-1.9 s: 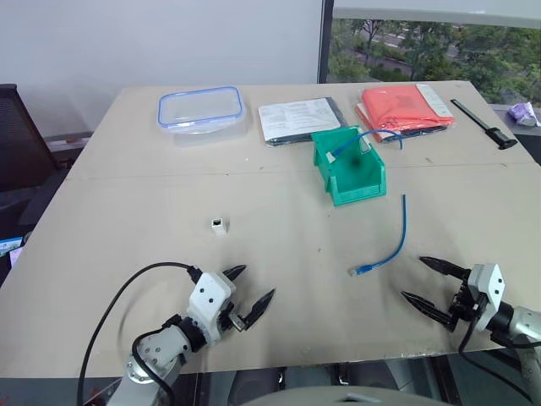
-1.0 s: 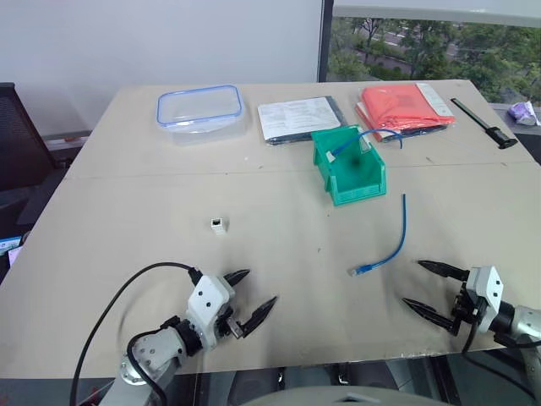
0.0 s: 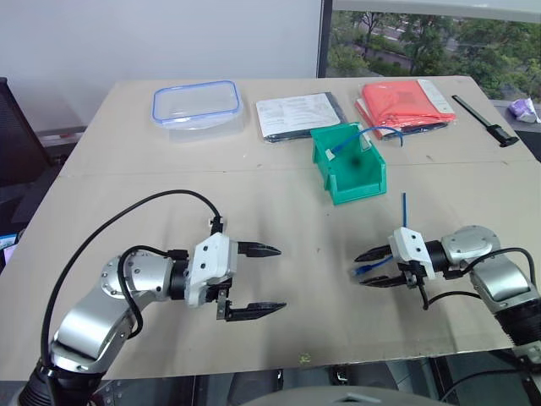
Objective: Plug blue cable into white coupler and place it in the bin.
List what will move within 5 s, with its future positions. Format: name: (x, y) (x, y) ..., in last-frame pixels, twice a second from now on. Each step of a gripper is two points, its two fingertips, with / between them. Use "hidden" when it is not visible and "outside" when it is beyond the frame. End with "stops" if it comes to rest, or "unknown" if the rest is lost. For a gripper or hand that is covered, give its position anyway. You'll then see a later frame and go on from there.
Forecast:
blue ethernet cable: (397, 249) (396, 250) (395, 251) (384, 246) (373, 235) (364, 227) (364, 227) (364, 232) (386, 209) (382, 205) (389, 200)
left gripper: (281, 253)/(287, 304) (281, 252)/(286, 302) (280, 251)/(285, 301) (279, 247)/(285, 296) (296, 232)/(304, 274) (312, 221)/(320, 256) (322, 226)/(325, 262) (322, 237)/(322, 249) (347, 223)/(349, 227) (350, 221)/(352, 224) (347, 222)/(353, 230)
right gripper: (354, 260)/(358, 283) (351, 259)/(355, 278) (349, 259)/(352, 272) (337, 253)/(340, 261) (360, 241)/(356, 266) (383, 231)/(372, 269) (389, 232)/(375, 269) (380, 234)/(367, 272) (354, 229)/(342, 247) (354, 211)/(349, 215) (355, 210)/(351, 213)

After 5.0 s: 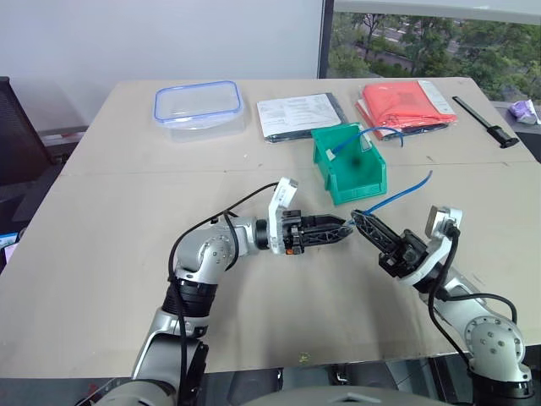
blue ethernet cable: (389, 200) (392, 188) (394, 175) (393, 173) (391, 171) (382, 167) (364, 171) (355, 179) (346, 186) (343, 190) (346, 182)
white coupler: hidden hidden (218, 226) (218, 226) (229, 224) (275, 221) (316, 242) (324, 250) (323, 255) (323, 257) (323, 251)
left gripper: (347, 222)/(353, 230) (282, 224)/(298, 230) (218, 225)/(244, 229) (207, 225)/(232, 225) (225, 218)/(240, 217) (274, 215)/(288, 219) (323, 235)/(329, 250) (332, 243)/(337, 259) (331, 247)/(336, 261) (332, 247)/(338, 264) (337, 232)/(344, 264)
right gripper: (355, 210)/(351, 213) (353, 202)/(349, 207) (352, 194)/(348, 200) (350, 193)/(345, 199) (346, 194)/(341, 200) (335, 201)/(329, 208) (325, 218)/(323, 227) (321, 230)/(320, 240) (319, 236)/(319, 246) (320, 238)/(319, 248) (320, 230)/(319, 239)

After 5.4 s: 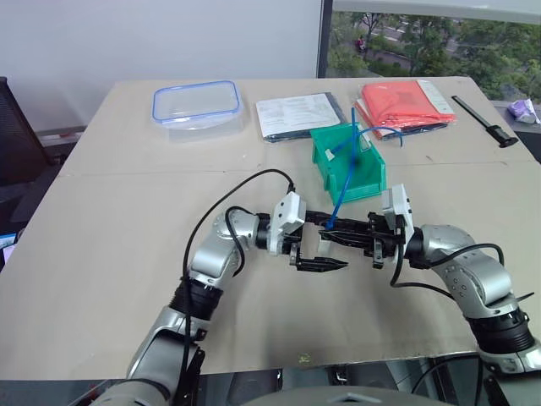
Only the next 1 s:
blue ethernet cable: (348, 176) (365, 133) (380, 116)
white coupler: (324, 247) (339, 193) (345, 156)
left gripper: (341, 221)/(348, 264) (306, 193)/(324, 224) (282, 172)/(311, 195)
right gripper: (320, 222)/(319, 232) (338, 172)/(336, 179) (350, 135)/(347, 140)

